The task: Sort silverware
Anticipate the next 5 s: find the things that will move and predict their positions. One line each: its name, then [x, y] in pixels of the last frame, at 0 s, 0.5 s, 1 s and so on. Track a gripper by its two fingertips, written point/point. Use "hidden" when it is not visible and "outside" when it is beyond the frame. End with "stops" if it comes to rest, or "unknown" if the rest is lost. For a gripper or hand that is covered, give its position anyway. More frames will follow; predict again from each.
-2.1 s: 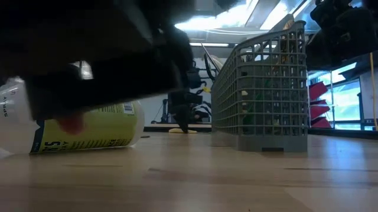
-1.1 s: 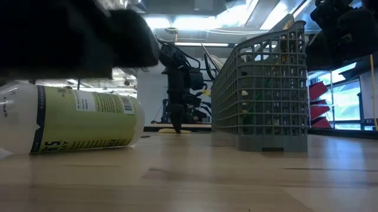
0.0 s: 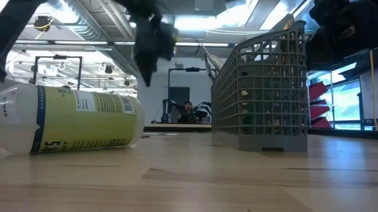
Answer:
robot's left gripper: [146, 88]/[146, 88] [127, 127]/[125, 128] [129, 129]/[126, 133] [125, 117]/[123, 117] [117, 132]/[115, 135] [115, 133]/[112, 136] [114, 134]/[112, 136] [114, 135]/[112, 136] [113, 135]/[112, 136] [114, 134]/[113, 135] [121, 115]/[120, 115]

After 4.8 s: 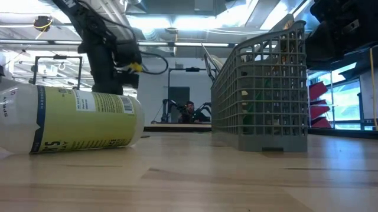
small cream-handled knife: hidden [135, 91] hidden hidden [217, 1] [226, 13] [239, 30] [243, 47] [244, 68] [244, 85] [244, 85]
robot's left gripper: [117, 124]/[117, 124] [130, 95]/[130, 94] [157, 32]/[157, 28] outside outside [224, 23]/[227, 19] [242, 38]/[246, 34] [242, 43]/[245, 40] [240, 46]/[247, 39] [237, 31]/[246, 23] outside

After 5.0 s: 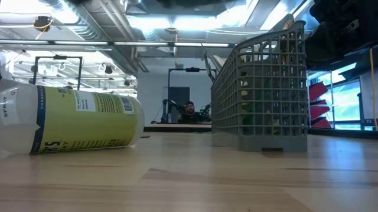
robot's left gripper: outside [125, 72]/[128, 74] [78, 112]/[78, 115] [57, 114]/[49, 116] [63, 126]/[55, 128] [55, 121]/[47, 123] [59, 126]/[50, 128] [56, 133]/[47, 134] [57, 134]/[47, 135] [56, 134]/[50, 135] [55, 134]/[51, 135]

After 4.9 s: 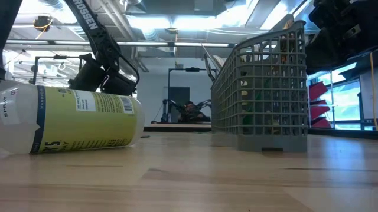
large cream-handled knife: hidden hidden hidden hidden [154, 103] [155, 125] [155, 134] stops
robot's left gripper: [55, 134]/[50, 135] [54, 134]/[51, 135] [56, 134]/[53, 134] [95, 131]/[94, 131] [126, 122]/[126, 122] [141, 88]/[141, 88] [134, 83]/[134, 82] [126, 113]/[124, 114] [128, 130]/[124, 135] [124, 135]/[120, 138] [126, 126]/[123, 129]

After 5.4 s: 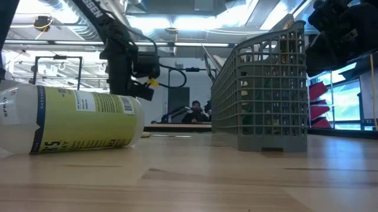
robot's left gripper: [126, 138]/[121, 141] [135, 130]/[129, 133] [135, 135]/[127, 138] [136, 135]/[128, 138] [134, 136]/[129, 138] [133, 136]/[130, 137] [133, 134]/[130, 135] stops

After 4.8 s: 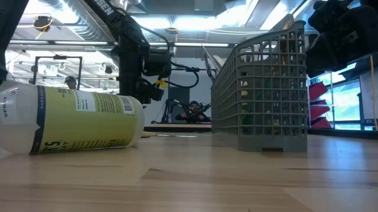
large cream-handled knife: [159, 135] [158, 135] [155, 135] [153, 135] [151, 134] [151, 134] [151, 134] [150, 133] [147, 129] [144, 123] [142, 117]
robot's left gripper: [133, 132]/[131, 134] [133, 132]/[131, 133] [133, 133]/[132, 133] [129, 132]/[127, 133] [122, 131]/[120, 132] [121, 137]/[119, 138] [120, 138]/[118, 139] [118, 135]/[116, 136] [119, 125]/[117, 126] [117, 117]/[115, 117] [120, 107]/[118, 108]

